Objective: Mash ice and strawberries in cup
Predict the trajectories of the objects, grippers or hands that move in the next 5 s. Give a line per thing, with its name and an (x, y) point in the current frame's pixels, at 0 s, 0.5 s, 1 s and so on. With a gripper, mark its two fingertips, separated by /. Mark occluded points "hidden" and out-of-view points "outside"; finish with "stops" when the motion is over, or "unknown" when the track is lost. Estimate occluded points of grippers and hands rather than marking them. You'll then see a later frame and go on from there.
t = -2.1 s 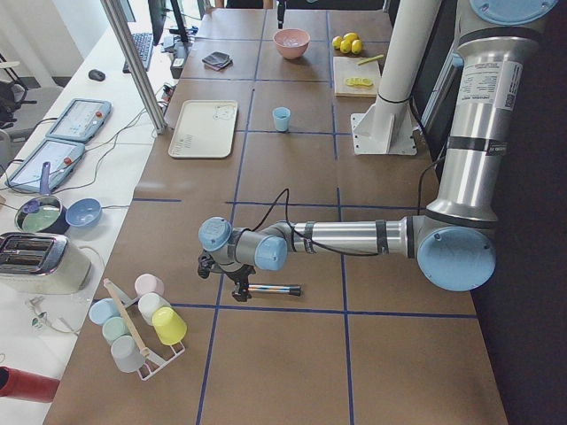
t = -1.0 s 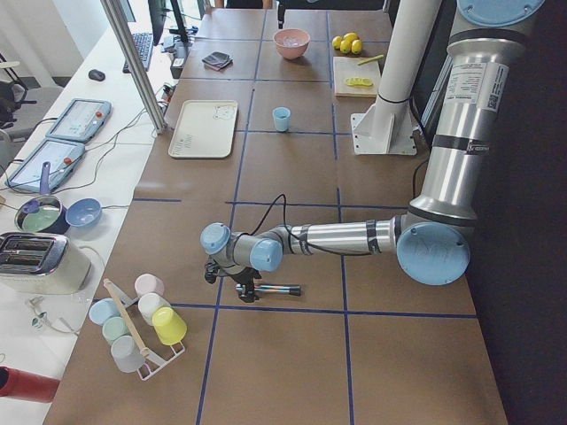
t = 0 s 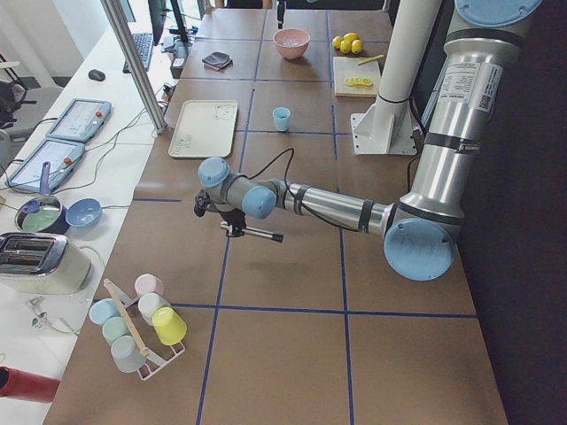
steel muddler with black tip: (252, 232) (267, 154) (274, 113) (274, 98) (275, 83) (280, 88) (281, 91) stops
robot's left gripper: (243, 238)/(245, 231) (254, 151)/(257, 145) (262, 97)/(267, 93) (263, 83)/(268, 79) (270, 77)/(276, 75) (277, 82)/(282, 80) (279, 85)/(284, 83) stops

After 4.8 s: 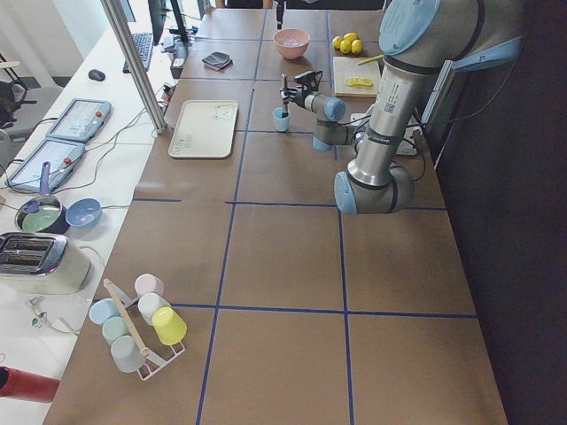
steel muddler with black tip: (284, 97) (280, 87) (275, 76) (266, 85) (252, 118) (253, 164) (257, 214) (267, 251) (277, 271) (280, 283) (282, 286)
robot's left gripper: (281, 91)/(286, 89) (282, 78)/(287, 76) (275, 63)/(280, 61) (266, 72)/(271, 70) (249, 109)/(254, 107) (233, 160)/(238, 157) (236, 212)/(241, 207) (257, 251)/(260, 245) (269, 278)/(270, 271) (269, 289)/(271, 282) (272, 294)/(273, 287)

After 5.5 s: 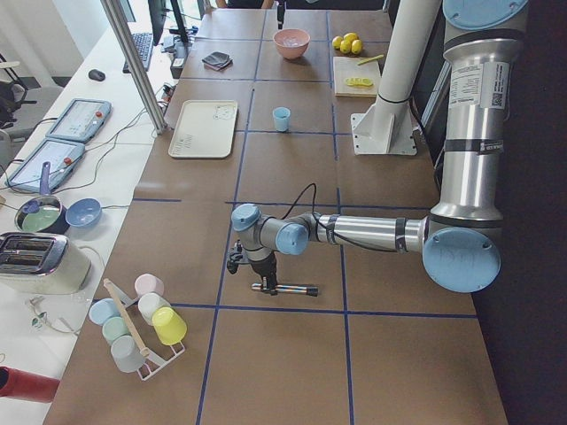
robot's left gripper: (275, 294)/(276, 287) (276, 296)/(277, 289) (276, 299)/(277, 284) (274, 293)/(277, 270) (271, 268)/(274, 244) (263, 269)/(268, 240) (266, 283)/(270, 252) (263, 278)/(267, 248) (266, 277)/(270, 247) (277, 293)/(278, 262) (275, 290)/(278, 259)
robot's right gripper: (282, 33)/(283, 27) (282, 33)/(283, 28) (282, 33)/(283, 27) (282, 33)/(283, 27) (281, 32)/(283, 27) (282, 24)/(283, 19) (287, 14)/(286, 8) (287, 13)/(286, 6) (286, 13)/(285, 6) (281, 15)/(280, 8) (279, 15)/(278, 8)

